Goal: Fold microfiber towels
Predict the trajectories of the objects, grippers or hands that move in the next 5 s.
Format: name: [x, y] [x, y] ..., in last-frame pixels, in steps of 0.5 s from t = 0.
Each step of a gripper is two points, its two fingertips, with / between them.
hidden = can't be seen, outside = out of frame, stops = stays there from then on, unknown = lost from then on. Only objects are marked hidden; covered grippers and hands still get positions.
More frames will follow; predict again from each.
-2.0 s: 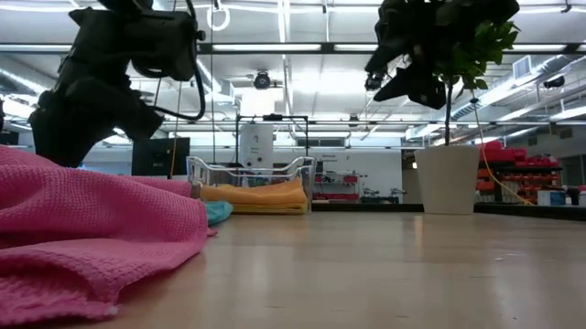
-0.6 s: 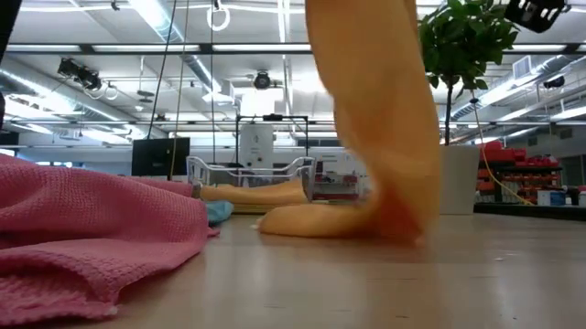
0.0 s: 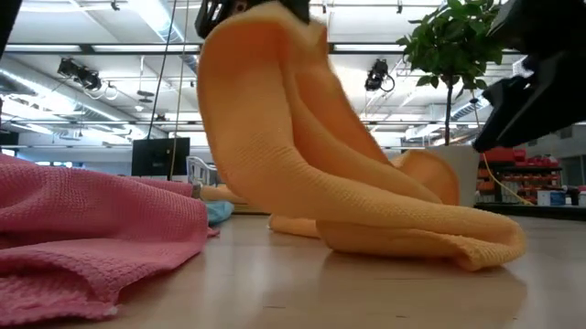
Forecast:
orange microfiber towel: [334, 164] [334, 164] [338, 136] [343, 108] [389, 163] [410, 228] [412, 239] [417, 233] [413, 228] [412, 227] [407, 224]
robot's left gripper: [301, 29]/[302, 27] [298, 34]/[301, 30] outside [283, 6]/[283, 5] [276, 85]/[276, 80] [272, 59]/outside [299, 145]/[300, 142] [316, 214]/[317, 213] [330, 95]/[330, 95] [326, 155]/[326, 155] [379, 115]/[380, 114]
robot's right gripper: [501, 146]/[477, 150] [454, 190]/[442, 191] [472, 120]/[472, 120] [441, 28]/[441, 28] outside outside outside [498, 221]/[498, 221] [470, 133]/[470, 133] outside [536, 247]/[536, 247]

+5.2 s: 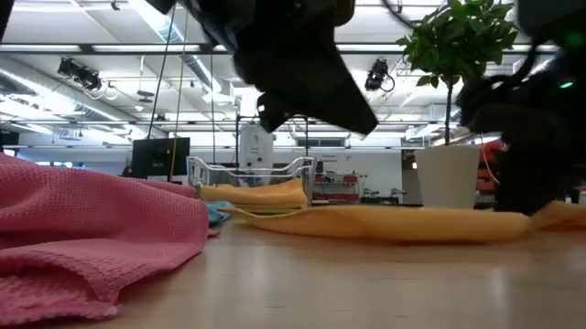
orange microfiber towel: [403, 223] [407, 226] [407, 226] [407, 226] [407, 226] [412, 214] [412, 216] [413, 218] [415, 218] [420, 217] [467, 211]
robot's left gripper: [375, 128]/[376, 127] [377, 113]/[378, 113] [384, 62]/[385, 61] [345, 186]/[328, 204] [361, 209]/[338, 238] [414, 182]/[415, 195] [355, 219]/[356, 219] [366, 226]/[367, 225] [369, 225]/[369, 225] [369, 223]/[373, 221] [321, 176]/[303, 167]
robot's right gripper: [506, 239]/[506, 239] [501, 144]/[501, 144] [577, 134]/[576, 135] [562, 117]/[563, 119] [551, 113]/[552, 115] [555, 120]/[555, 122] [523, 142]/[524, 143] [452, 176]/[454, 178] [425, 205]/[433, 207] [449, 196]/[449, 196] outside

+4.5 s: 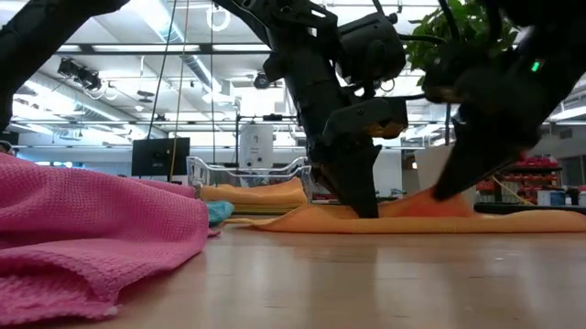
orange microfiber towel: [417, 218] [463, 211] [488, 212] [490, 214] [490, 213] [490, 207] [481, 213] stops
robot's left gripper: [369, 225]/[372, 224] [323, 172]/[306, 162] [369, 143]/[371, 134] [369, 205]/[372, 205] [366, 222]/[368, 223] [366, 222]/[366, 222] [342, 208]/[342, 206] [347, 205]/[357, 199] [347, 222]/[358, 211] [353, 212]/[360, 201] [356, 208]/[358, 204]
robot's right gripper: [440, 198]/[440, 198] outside outside outside outside outside outside outside outside stops

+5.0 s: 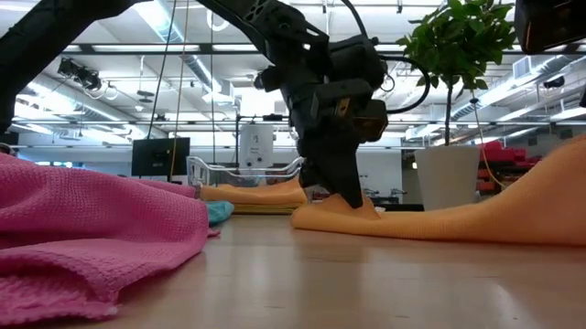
orange microfiber towel: [481, 212] [471, 145] [411, 126] [390, 102] [439, 160] [449, 192] [430, 218] [427, 215] [423, 212] [423, 216] [426, 226]
robot's left gripper: [357, 206]/[358, 203] [362, 49]/[362, 49] [330, 19]/[330, 18] outside [333, 63]/[334, 61] [329, 109]/[330, 108] [302, 183]/[303, 183] [307, 190]/[309, 190] [315, 173]/[316, 172] [311, 165]/[311, 165] [287, 176]/[306, 170]
robot's right gripper: outside outside [474, 18]/[474, 18] outside outside outside [522, 184]/[522, 184] [488, 192]/[488, 192] [497, 187]/[497, 187] [477, 168]/[477, 168] [474, 159]/[477, 162]

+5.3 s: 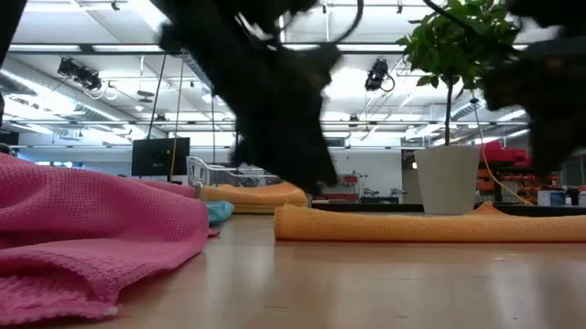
orange microfiber towel: [426, 227] [428, 227] [438, 229] [448, 232] [458, 234] [462, 233] stops
robot's left gripper: [322, 193]/[338, 184] [344, 235]/[344, 235] [358, 197]/[359, 196] [360, 186]/[362, 185] [346, 233]/[347, 232] [366, 48]/[367, 47] [327, 185]/[332, 181] [292, 200]/[328, 173] [293, 207]/[340, 178] [289, 214]/[335, 187] [291, 230]/[335, 206]
robot's right gripper: [543, 170]/[546, 178] outside outside outside [532, 229]/[532, 229] [471, 135]/[471, 135] [584, 172]/[584, 172] [455, 165]/[458, 170] [423, 193]/[418, 197] [414, 200]/[406, 200] [413, 207]/[406, 207]

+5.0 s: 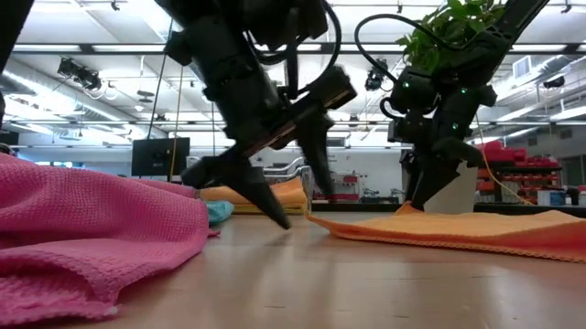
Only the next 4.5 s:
orange microfiber towel: [462, 232] [462, 232] [466, 228] [473, 220] [472, 220] [462, 225] [462, 223] [459, 217] [468, 217] [481, 219]
robot's left gripper: [291, 230]/[335, 206] [299, 231]/[333, 211] [319, 219]/[321, 218] [412, 80]/[413, 79] [338, 159]/[339, 158] [326, 169]/[328, 167] [327, 169]/[328, 168] [322, 171]/[325, 170] [367, 130]/[368, 129] [373, 155]/[380, 149]
robot's right gripper: [413, 207]/[406, 207] [409, 206]/[407, 206] [409, 206]/[408, 206] [465, 162]/[463, 163] [447, 168]/[446, 169] [416, 198]/[409, 200] [407, 206]/[401, 206] [425, 188]/[425, 188] [554, 134]/[554, 134] [562, 132]/[562, 132]

